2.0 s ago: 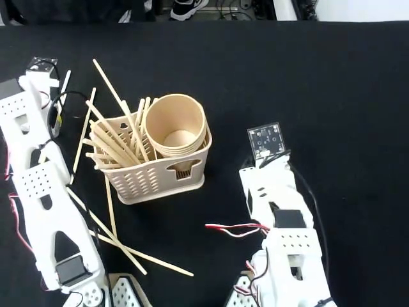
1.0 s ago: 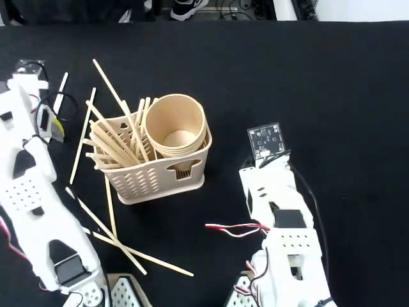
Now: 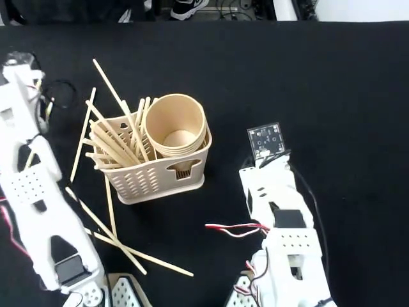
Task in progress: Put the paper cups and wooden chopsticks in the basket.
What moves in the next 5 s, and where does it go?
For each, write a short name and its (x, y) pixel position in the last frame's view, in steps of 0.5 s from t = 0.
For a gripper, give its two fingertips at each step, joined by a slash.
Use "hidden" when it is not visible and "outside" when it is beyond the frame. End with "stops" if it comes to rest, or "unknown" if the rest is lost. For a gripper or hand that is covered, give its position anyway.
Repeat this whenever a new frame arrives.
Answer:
wooden chopstick: (21, 122) (18, 122) (17, 122) (18, 123) (22, 125) (24, 127) (31, 135) (35, 137) stops
left gripper: (33, 120)/(45, 122) (14, 116)/(30, 117) (5, 125)/(20, 123) (0, 134)/(13, 129) (0, 133)/(10, 128) (3, 129)/(16, 127) (17, 133)/(28, 131) (21, 130)/(36, 129) (31, 124)/(52, 125) (34, 123)/(50, 124) (42, 123)/(50, 125)

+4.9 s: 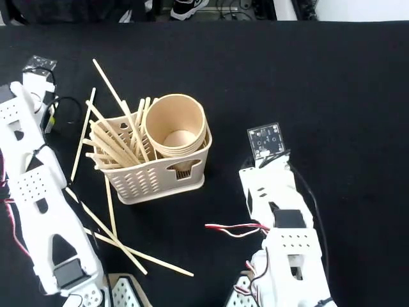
wooden chopstick: (40, 138) (31, 139) (13, 146) (13, 143) (79, 140) (116, 146) (135, 159) (146, 168) stops
wooden chopstick: (40, 145) (32, 148) (29, 150) (29, 150) (29, 150) (29, 150) (29, 150) (29, 150) (29, 150) (23, 150) (12, 150)
left gripper: (43, 123)/(52, 125) (34, 123)/(42, 124) (10, 116)/(17, 116) (0, 77)/(3, 74) (60, 107)/(68, 107) (91, 120)/(107, 120) (67, 121)/(98, 118) (15, 129)/(53, 125) (12, 138)/(40, 139) (17, 138)/(32, 137) (11, 133)/(19, 132)
right gripper: (249, 160)/(259, 159) (249, 160)/(259, 159) (249, 160)/(259, 159) (249, 160)/(259, 159) (241, 164)/(251, 162) (238, 166)/(247, 164) stops

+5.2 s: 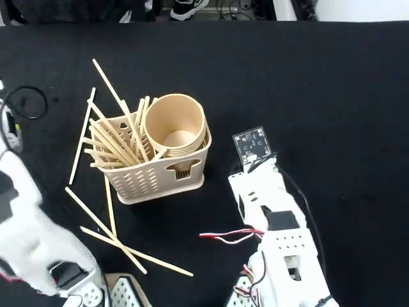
wooden chopstick: (146, 168) (146, 168) (146, 168) (146, 168) (146, 168) (146, 168) (146, 167) (147, 165) (167, 152) (187, 144) (195, 140)
wooden chopstick: (10, 150) (22, 123) (86, 106) (114, 132) (121, 141) (121, 141) (121, 141) (121, 139) (140, 125) (161, 117) (170, 114)
beige plastic basket: (155, 155) (155, 155) (155, 155) (155, 155) (155, 155) (155, 155) (155, 155) (156, 153) (173, 141) (193, 134) (201, 131)
stack of paper cups: (176, 130) (176, 130) (176, 130) (176, 130) (176, 130) (176, 130) (176, 129) (177, 127) (198, 117) (219, 112) (227, 110)
left gripper: (8, 130)/(16, 129) (11, 107)/(20, 105) (82, 102)/(91, 103) (89, 116)/(115, 113) (41, 120)/(76, 113) (27, 125)/(61, 126) (44, 136)/(74, 136) (54, 142)/(83, 142) (54, 139)/(83, 139) (63, 121)/(91, 121) (75, 108)/(99, 108)
right gripper: (238, 166)/(247, 164) (238, 166)/(247, 164) (238, 166)/(247, 164) (238, 166)/(247, 164) (242, 164)/(252, 162) (254, 147)/(271, 145) (225, 124)/(254, 120) (190, 121)/(215, 115) (217, 115)/(232, 112) (239, 113)/(250, 111) (251, 110)/(268, 108)

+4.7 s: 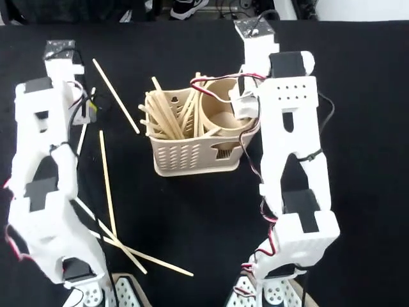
wooden chopstick: (83, 136) (84, 135) (85, 134) hidden (74, 98) (79, 83) (97, 73) (135, 72) (161, 115) (160, 123) (160, 123)
left gripper: (69, 110)/(96, 109) (80, 107)/(101, 107) (83, 104)/(97, 104) (70, 91)/(77, 90) (57, 69)/(65, 67) (60, 59)/(68, 56) (77, 53)/(86, 51) (122, 54)/(131, 53) (129, 66)/(164, 62) (73, 48)/(107, 40) (87, 74)/(112, 66)
right gripper: (247, 113)/(258, 111) (253, 108)/(274, 106) (266, 114)/(296, 111) (295, 144)/(322, 145) (310, 173)/(326, 177) (290, 178)/(304, 180) (274, 181)/(285, 180) stops

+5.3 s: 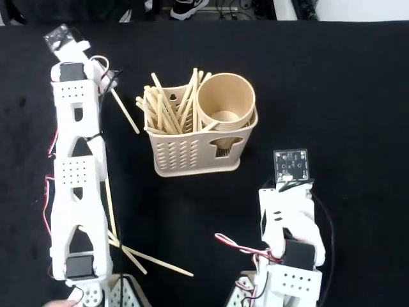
wooden chopstick: (116, 97) (113, 97) (110, 99) (112, 99) (114, 99) (102, 81) (80, 74) (112, 75) (158, 69) (192, 134) (192, 136)
left gripper: (95, 90)/(115, 81) (105, 95)/(120, 89) (105, 95)/(116, 90) (107, 93)/(117, 90) (109, 92)/(117, 90) (100, 83)/(109, 80) (90, 88)/(99, 86) (119, 87)/(128, 86) (155, 71)/(162, 71) (158, 80)/(183, 81) (97, 109)/(126, 105)

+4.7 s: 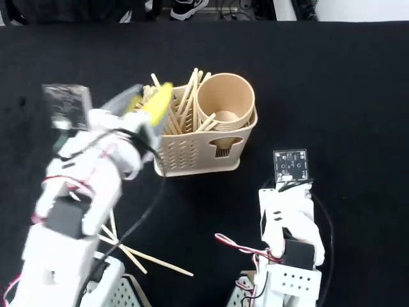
wooden chopstick: (108, 185) (108, 185) (108, 185) (109, 185) (110, 185) (110, 185) (109, 185) (104, 178) (49, 74) (127, 98) (171, 126)
wooden chopstick: (136, 252) (136, 252) (136, 252) (133, 257) (131, 262) stops
left gripper: (141, 86)/(170, 83) (67, 125)/(96, 120) (86, 208)/(111, 197) (86, 202)/(106, 192) (86, 196)/(101, 187) (88, 182)/(107, 171) (94, 171)/(108, 163) (94, 161)/(102, 157) (36, 67)/(45, 63) (115, 84)/(123, 83) (131, 94)/(153, 93)

